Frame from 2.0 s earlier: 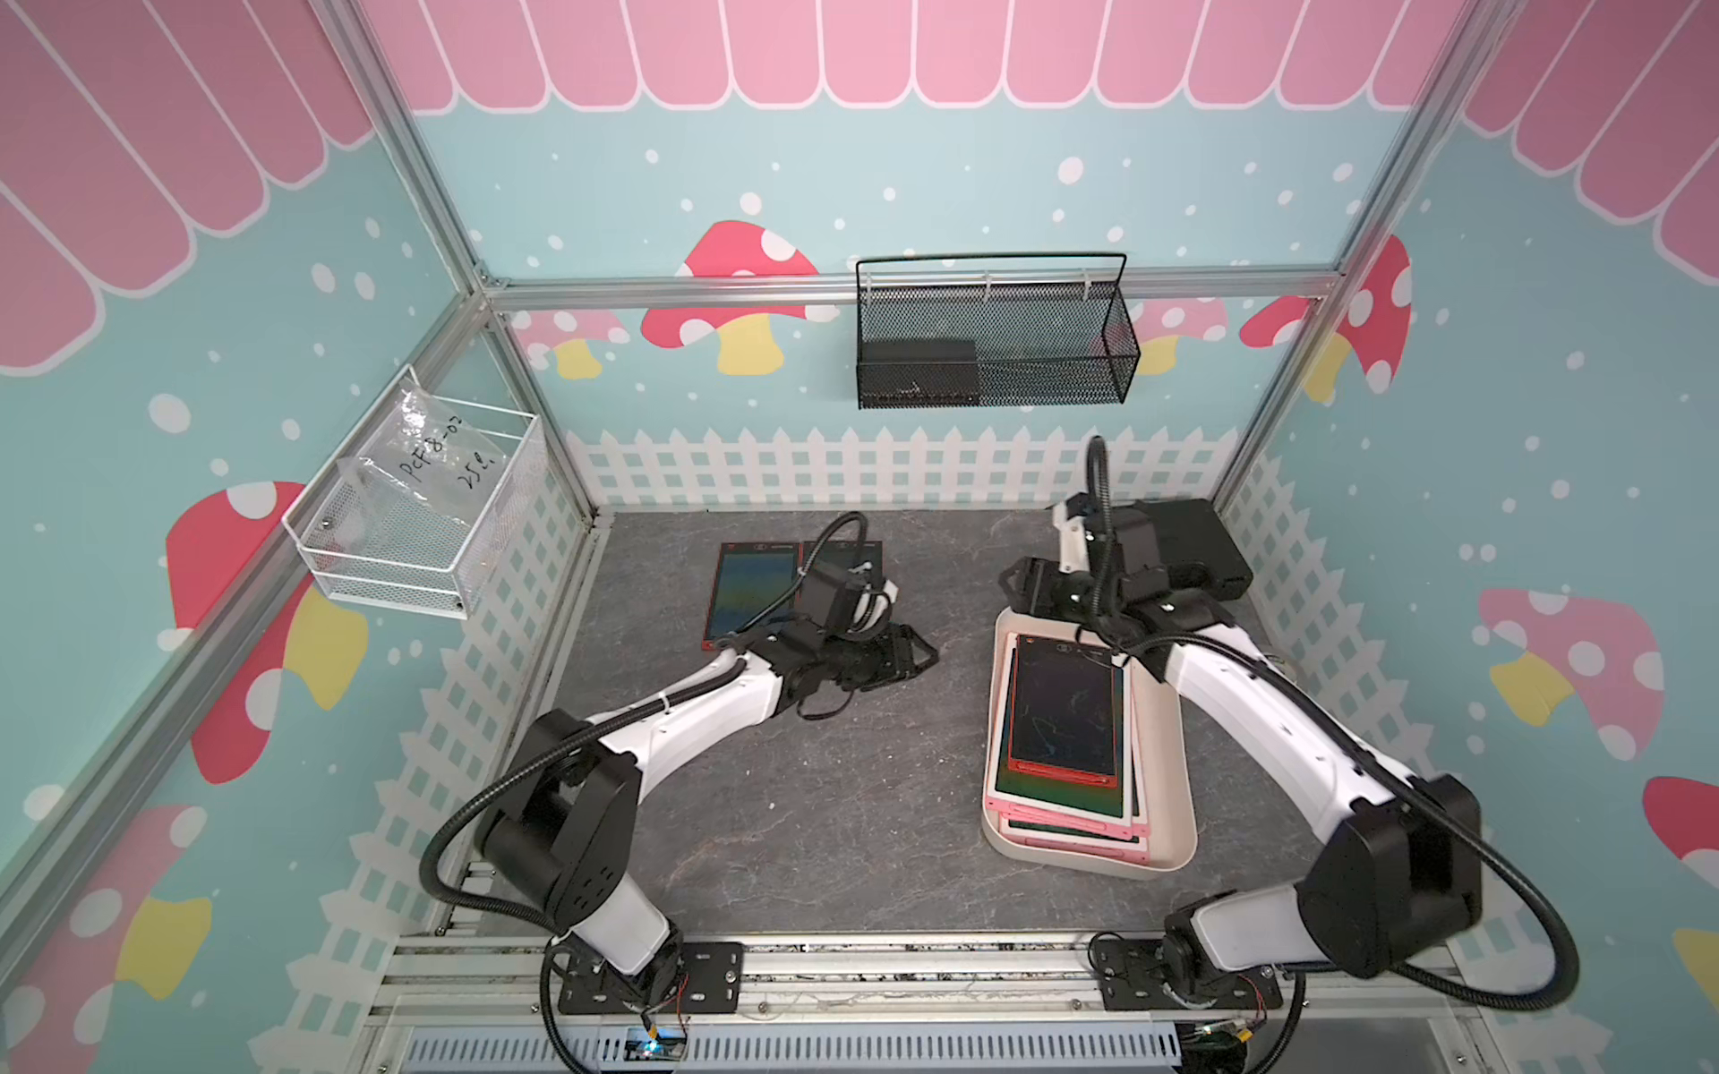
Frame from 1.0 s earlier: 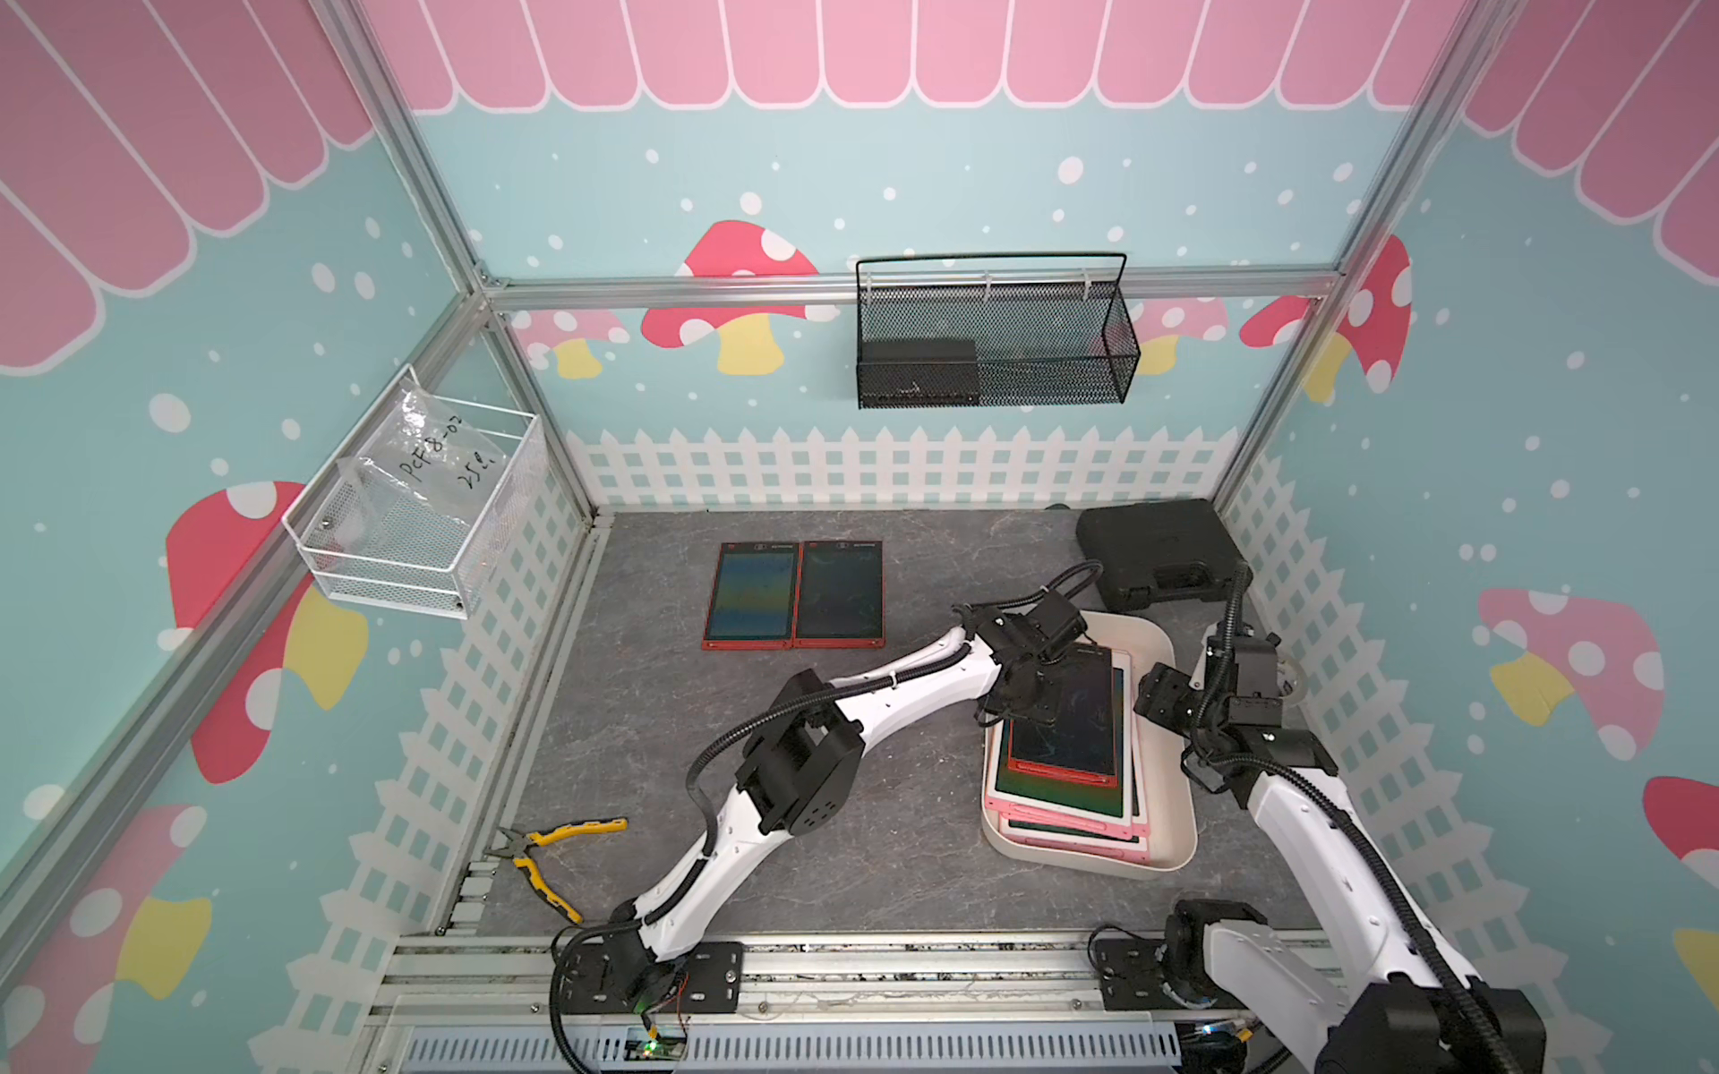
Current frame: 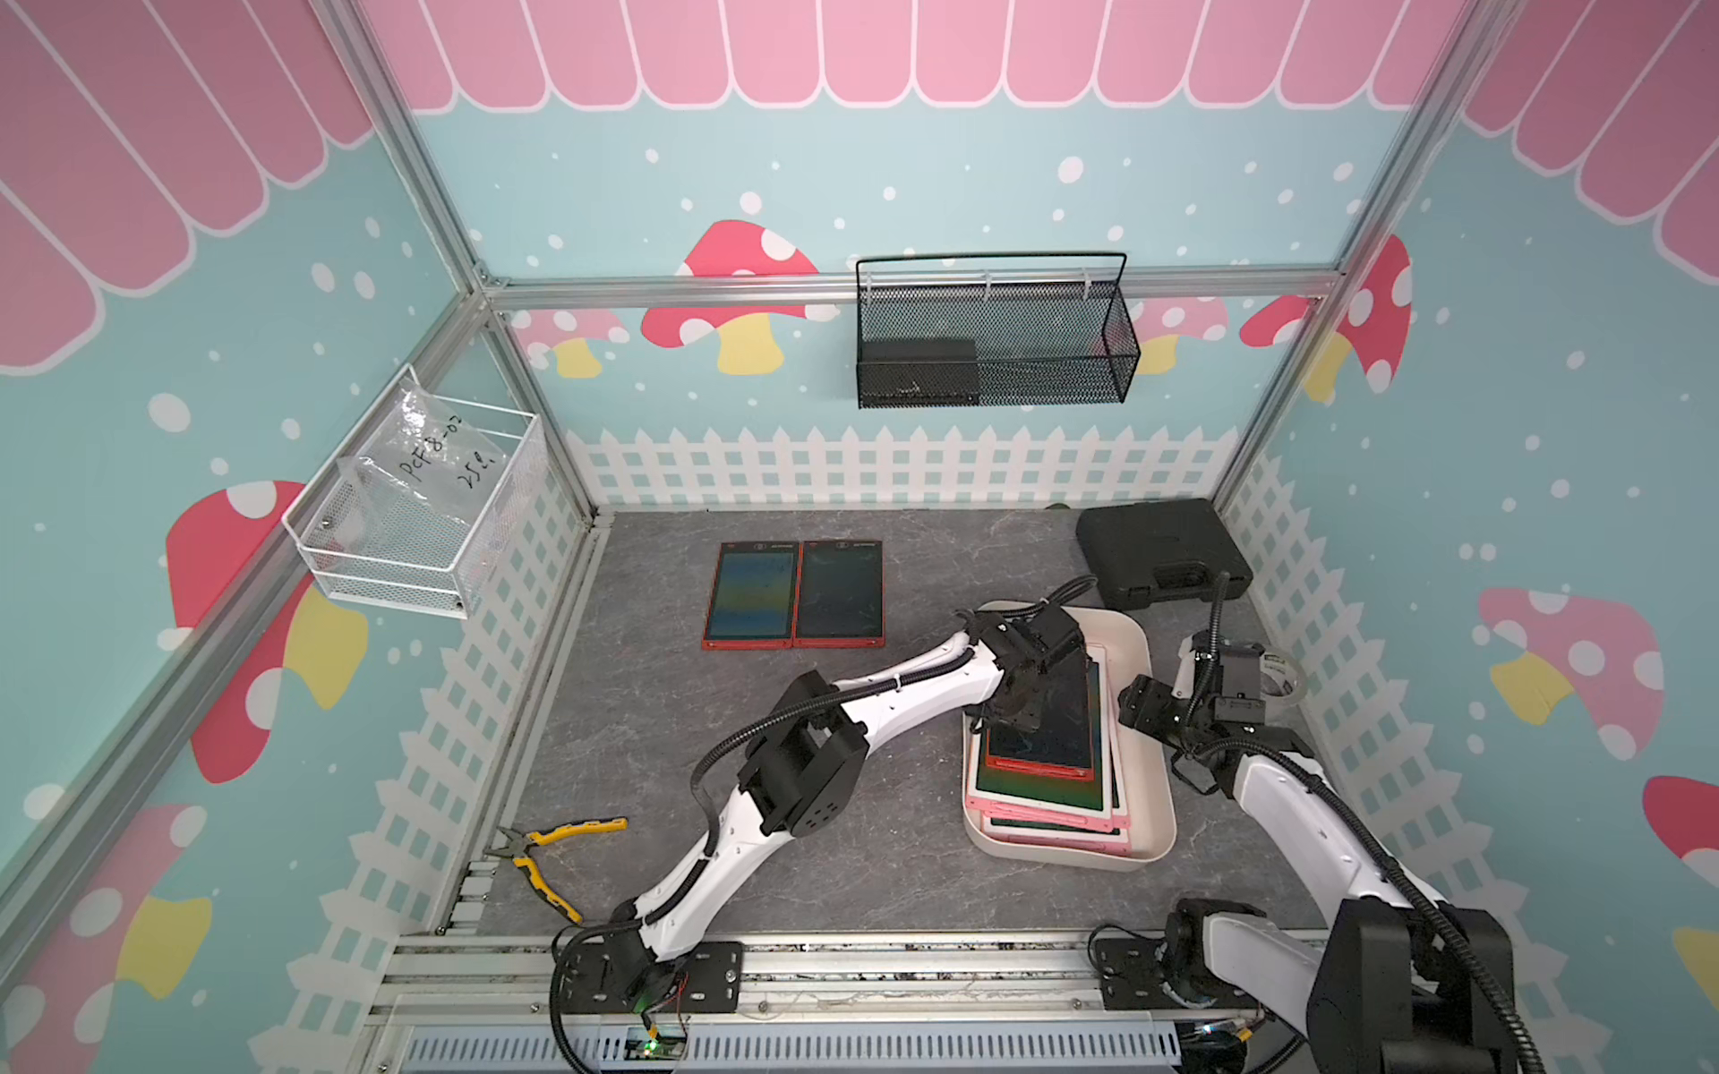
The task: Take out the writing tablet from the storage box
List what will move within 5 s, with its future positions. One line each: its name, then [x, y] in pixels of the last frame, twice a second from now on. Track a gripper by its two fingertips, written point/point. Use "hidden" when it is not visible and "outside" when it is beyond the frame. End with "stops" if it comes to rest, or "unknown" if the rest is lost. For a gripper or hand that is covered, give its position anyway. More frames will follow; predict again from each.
red writing tablet: [1042, 706] [1042, 706] [1042, 706] [1060, 707] [1078, 708] [1085, 709] [1087, 712] [1085, 716] [1082, 714] [1077, 712] [1058, 693]
robot's left gripper: [989, 709]/[1021, 717] [986, 706]/[1018, 714] [989, 709]/[1022, 715] [1016, 714]/[1047, 718] [1031, 713]/[1062, 715] [1026, 706]/[1057, 707] [1036, 710]/[1063, 707] [1071, 727]/[1090, 724] [1070, 717]/[1076, 716] [1070, 712]/[1074, 711] [1059, 691]/[1062, 690]
robot's right gripper: [1124, 696]/[1168, 716] [1118, 693]/[1161, 712] [1116, 692]/[1159, 710] [1111, 691]/[1153, 708] [1111, 703]/[1151, 720] [1119, 709]/[1144, 720] [1121, 710]/[1143, 720] [1113, 701]/[1132, 709] [1113, 701]/[1131, 709] [1134, 663]/[1165, 679] [1126, 647]/[1160, 661]

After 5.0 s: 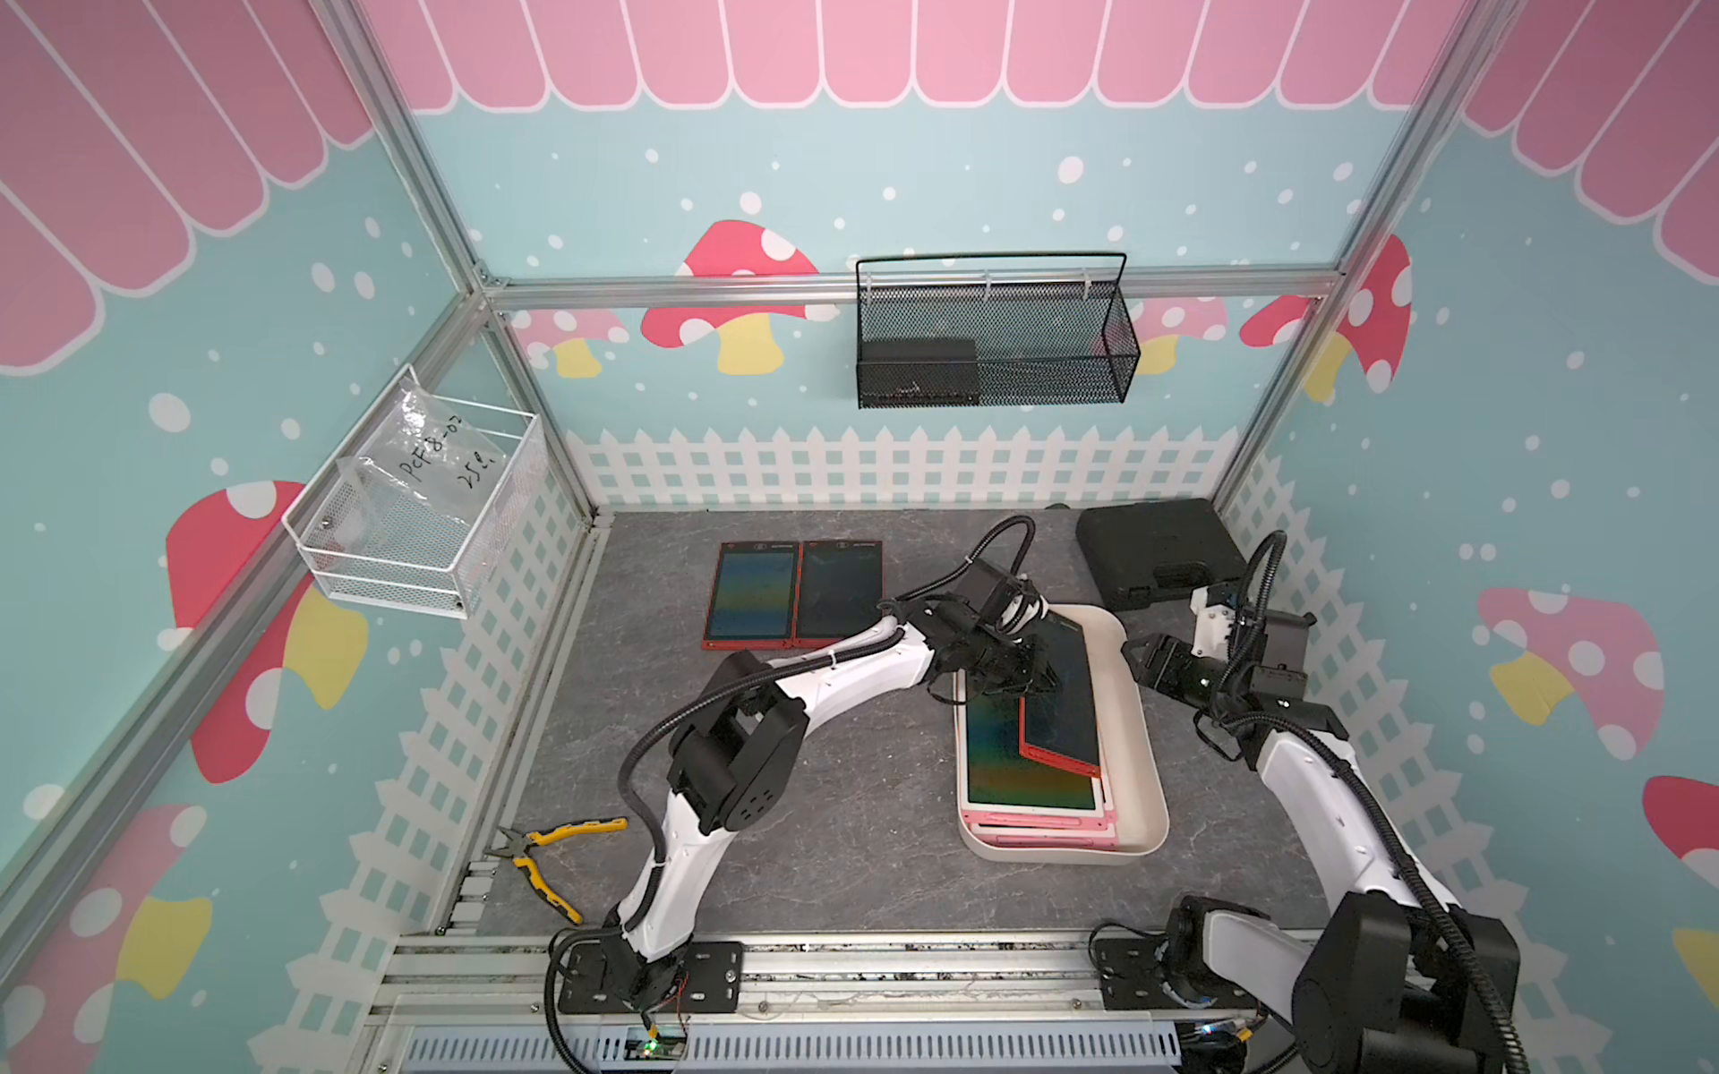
red writing tablet: [1058, 693] [1038, 675] [1017, 657] [997, 639] [994, 639] [988, 637] [984, 618] [992, 578] [991, 537] [975, 527] [961, 525]
robot's left gripper: [1059, 691]/[1062, 690] [1007, 654]/[1009, 654] [999, 653]/[1001, 652] [994, 642]/[996, 641] [998, 642]/[1002, 639] [979, 639]/[986, 635] [892, 606]/[899, 598] [911, 672]/[920, 667] [936, 719]/[945, 716] [937, 709]/[945, 706] [978, 734]/[986, 732]
robot's right gripper: [1126, 647]/[1160, 661] [1078, 660]/[1098, 670] [1043, 666]/[1057, 674] [1026, 660]/[1031, 663] [1022, 660]/[1024, 662] [1018, 661]/[1019, 662] [1015, 646]/[1015, 646] [1014, 598]/[1014, 599] [1009, 559]/[1010, 560] [978, 532]/[979, 533] [976, 539]/[976, 540]

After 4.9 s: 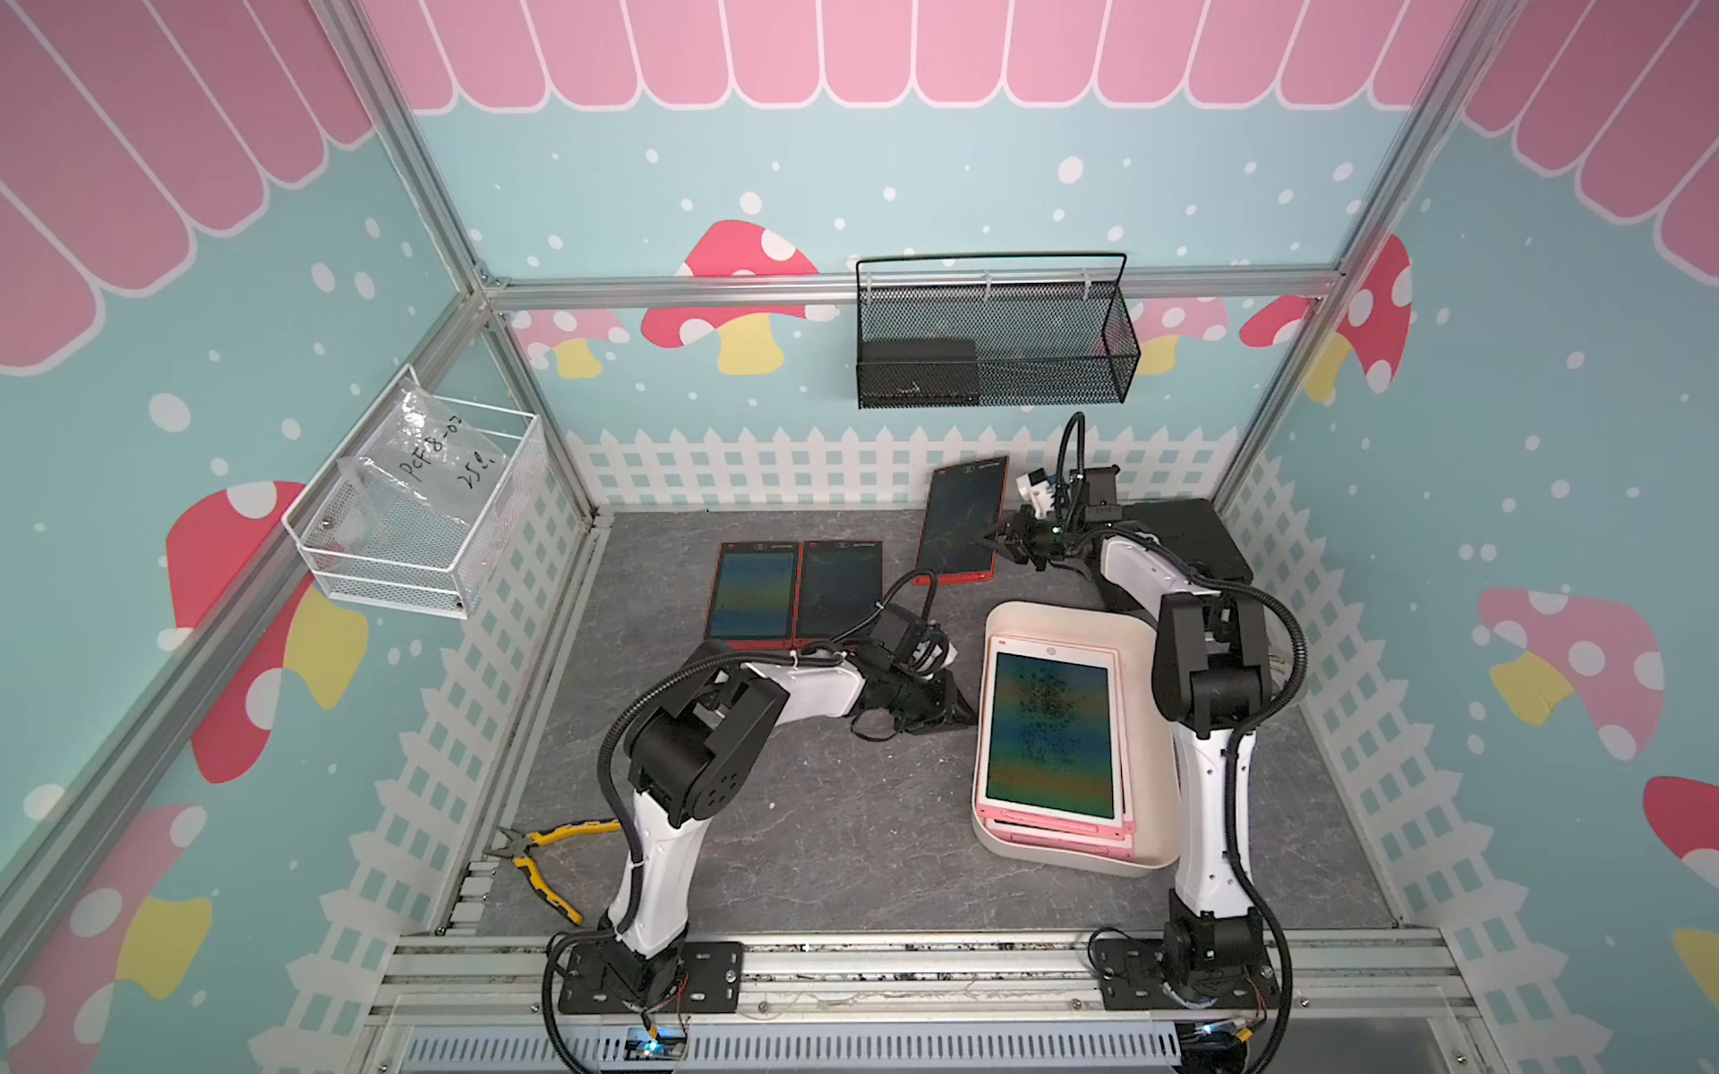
red writing tablet: [962, 518] [959, 550] [942, 569] [930, 581] stops
white and pink writing tablet: [1053, 733] [1082, 736] stops
robot's left gripper: [969, 725]/[977, 722] [998, 739]/[1006, 737] [961, 709]/[973, 707] [865, 645]/[877, 640] [843, 648]/[856, 643] [841, 651]/[853, 646] [844, 658]/[856, 652] [845, 657]/[856, 652] [847, 660]/[858, 654] stops
robot's right gripper: [976, 536]/[977, 537] [975, 567]/[976, 568] [968, 582]/[970, 583] [952, 591]/[953, 592] [950, 593]/[951, 594] [954, 591]/[955, 594] [953, 593]/[959, 600] [955, 579]/[970, 592] [952, 581]/[970, 592] [955, 595]/[976, 605] [968, 586]/[994, 594]

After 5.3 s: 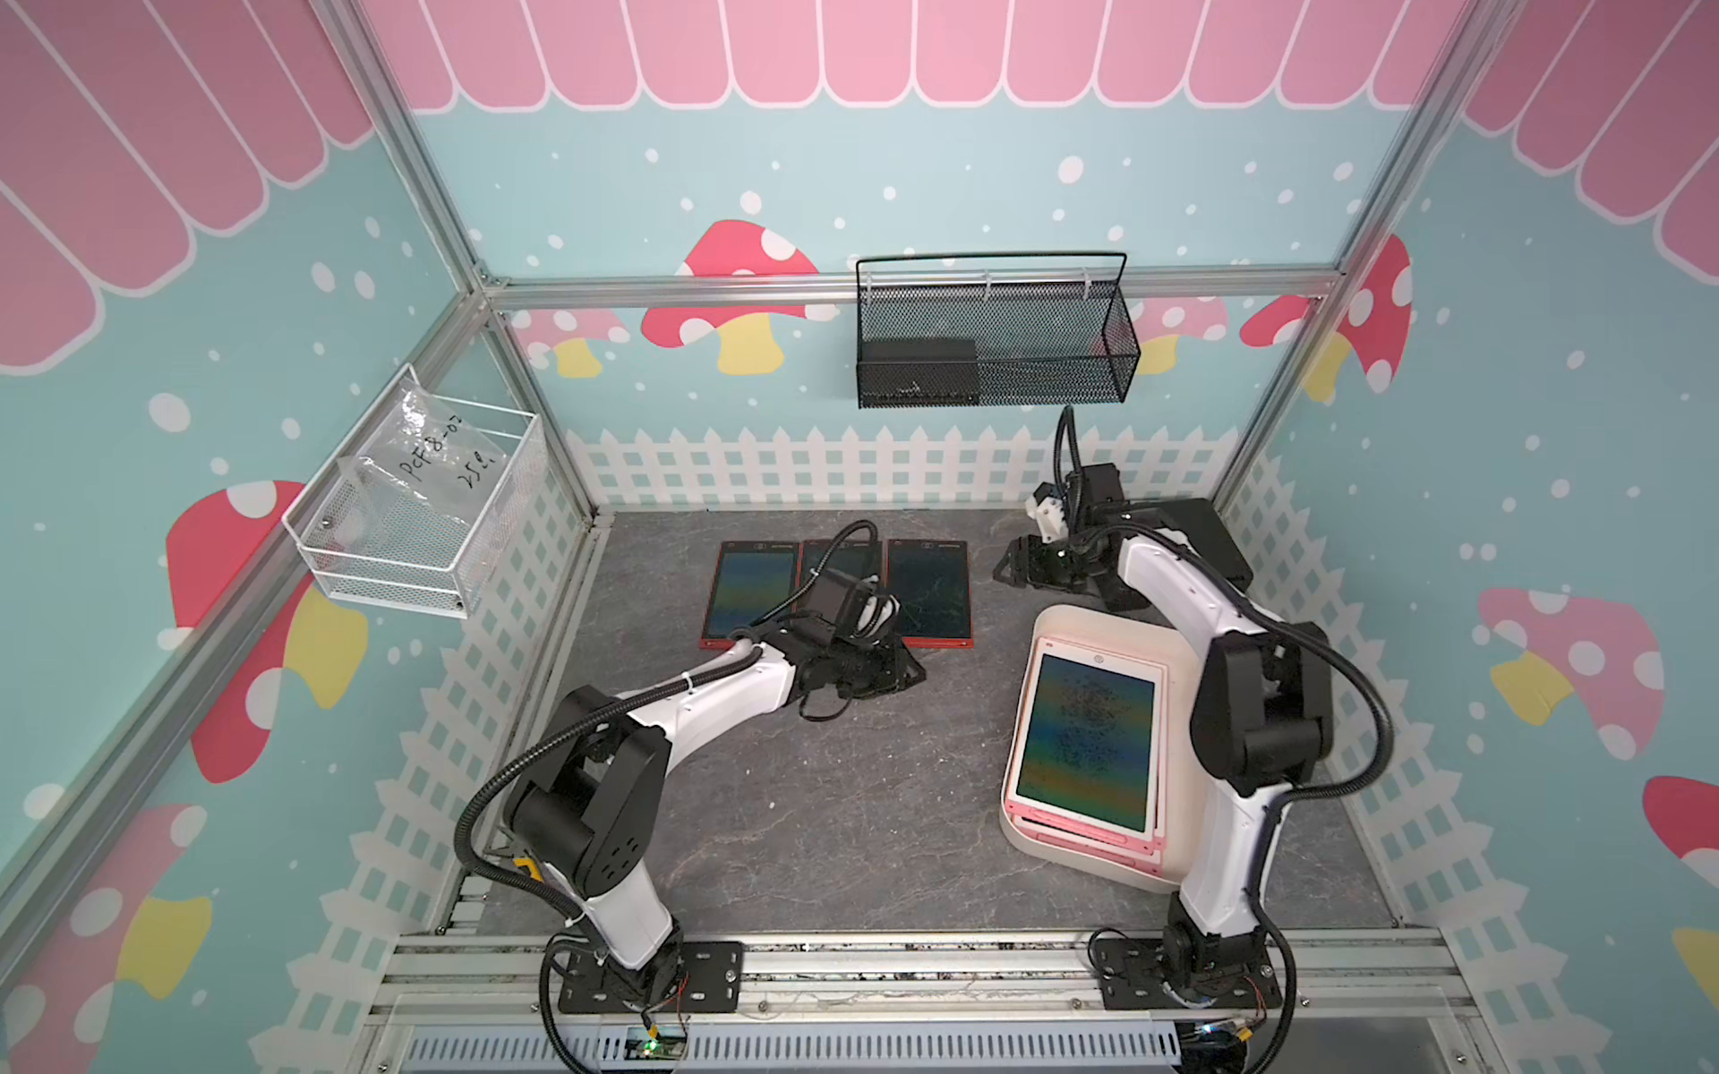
robot's left gripper: [912, 680]/[925, 677] [1036, 703]/[1054, 707] [1039, 714]/[1060, 723] [1026, 718]/[1046, 728] [1004, 689]/[1025, 698] [1005, 696]/[1025, 704] [1009, 722]/[1022, 727] [999, 723]/[1009, 727] [988, 717]/[998, 721] [996, 715]/[1006, 719] [1017, 718]/[1028, 721]
robot's right gripper: [997, 575]/[1027, 579] [1116, 630]/[1157, 642] [1142, 656]/[1186, 672] [1122, 701]/[1162, 717] [1123, 724]/[1164, 742] [1123, 724]/[1163, 742] [1110, 716]/[1145, 733] [1103, 713]/[1130, 727] [1104, 696]/[1122, 707] [1085, 702]/[1097, 711] [1118, 683]/[1120, 685]

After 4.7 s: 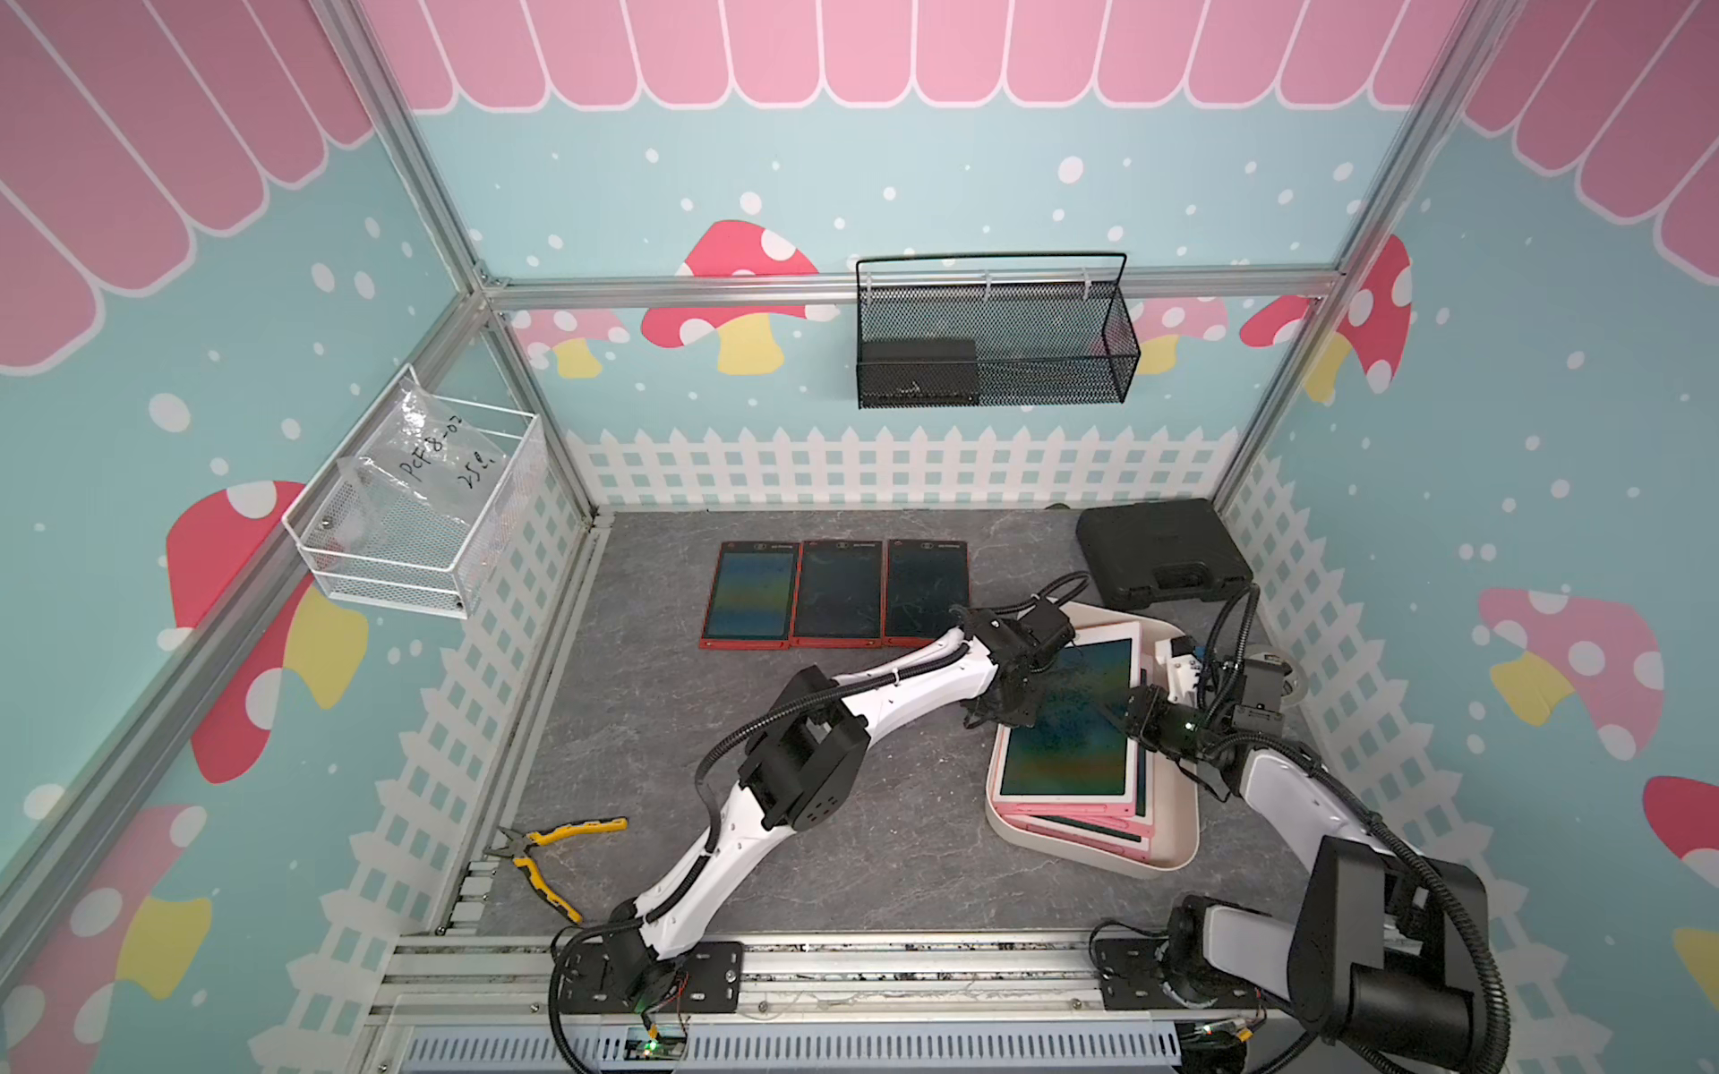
white and pink writing tablet: [1072, 717] [1107, 701] [1129, 679] [1135, 649] [1112, 626] [1035, 634] [1003, 649] [980, 652] [972, 658] [957, 662] [929, 675]
cream storage box: [1093, 738] [1125, 736] [1137, 729] stops
robot's left gripper: [1003, 715]/[1013, 718] [1029, 719]/[1040, 722] [1029, 707]/[1053, 711] [1022, 657]/[1045, 660] [931, 629]/[955, 630] [882, 665]/[904, 660] [902, 672]/[918, 667] [909, 671]/[922, 665] [918, 669]/[921, 667] [920, 665]/[921, 665] [882, 665]/[882, 665]
robot's right gripper: [1096, 701]/[1102, 705] [1134, 675]/[1135, 676] [1159, 657]/[1160, 658] [1175, 630]/[1176, 631] [1156, 596]/[1157, 597] [1053, 615]/[1053, 616] [1025, 622]/[1025, 622] [1006, 621]/[1007, 622] [998, 625]/[999, 625] stops

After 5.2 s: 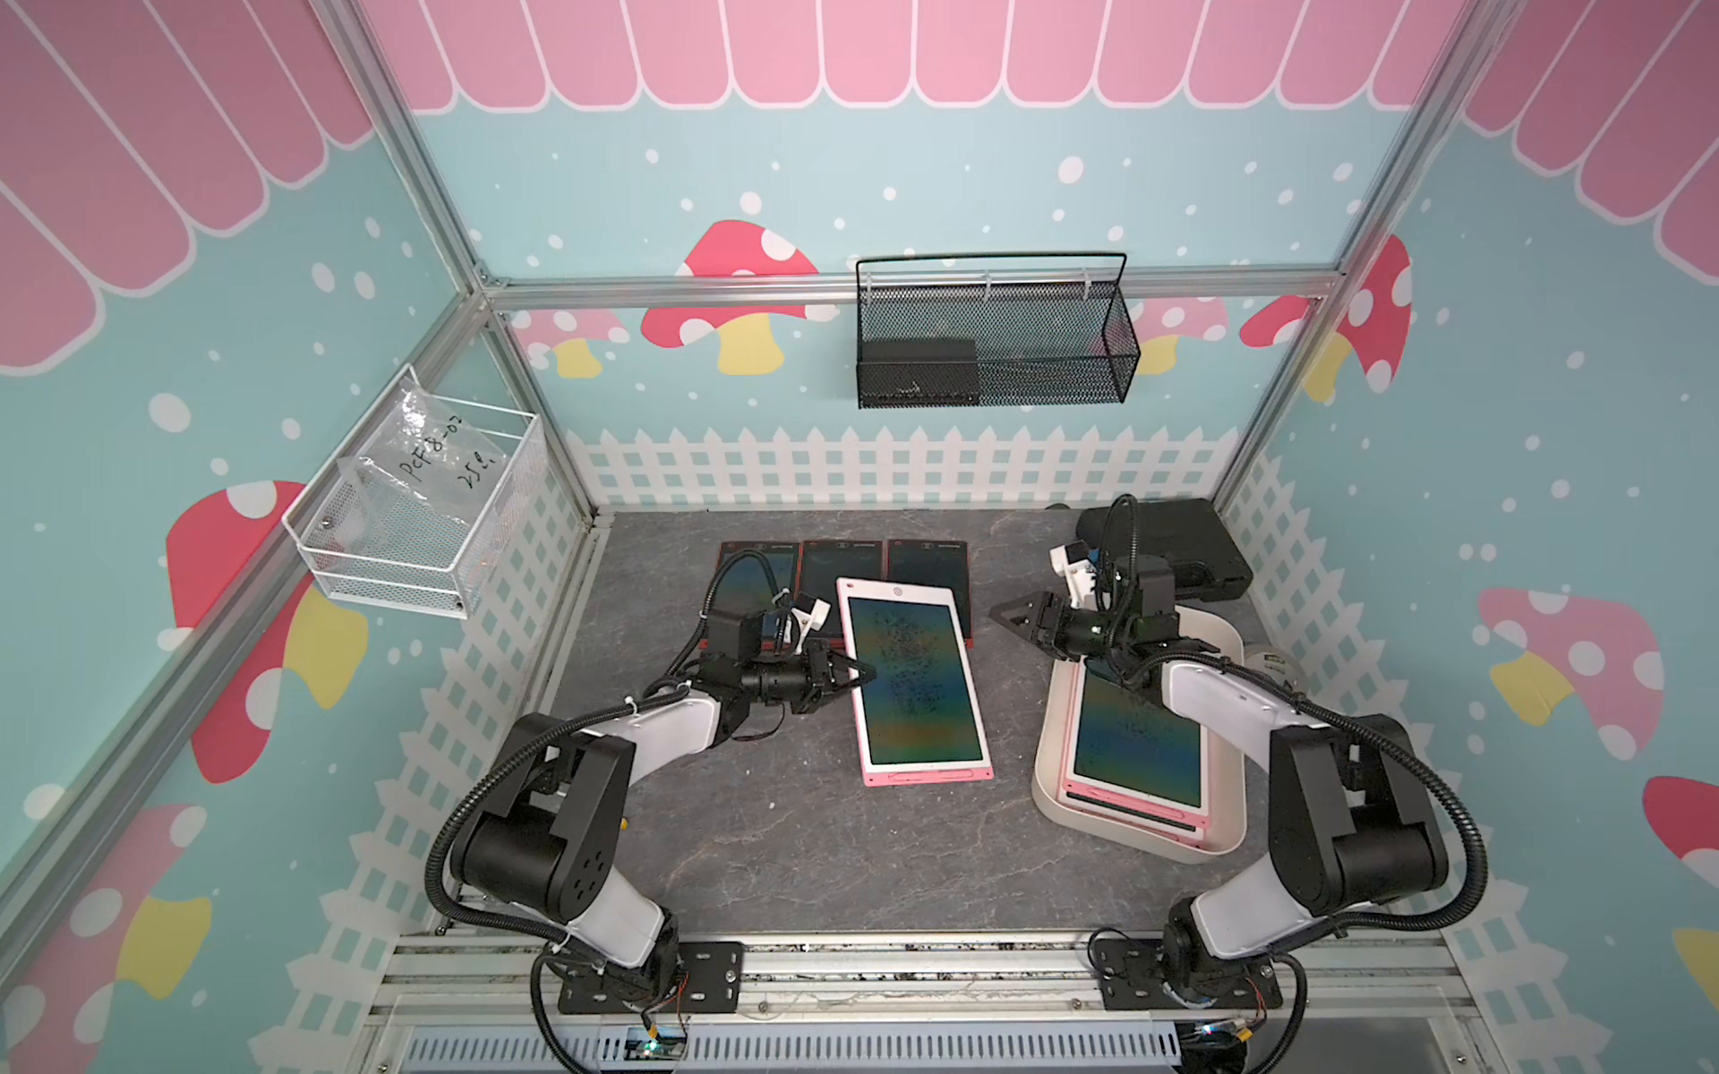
white and pink writing tablet: [913, 682] [916, 722] [945, 741] [961, 751] [950, 744] stops
robot's left gripper: [874, 676]/[874, 675] [872, 716]/[873, 716] [894, 742]/[895, 742] [916, 746]/[917, 745] [898, 736]/[903, 731] [886, 737]/[895, 730] [887, 737]/[901, 730] [880, 737]/[899, 729] [847, 736]/[869, 729] [900, 674]/[928, 673] [1007, 677]/[1033, 682]
robot's right gripper: [992, 611]/[1009, 622] [991, 625]/[1011, 634] [991, 629]/[1010, 636] [1000, 640]/[1022, 645] [1000, 641]/[1022, 646] [999, 641]/[1022, 646] [1000, 641]/[1022, 646] [1000, 641]/[1022, 645] [1004, 638]/[1029, 641] [1088, 612]/[1125, 620] [1132, 673]/[1176, 690]

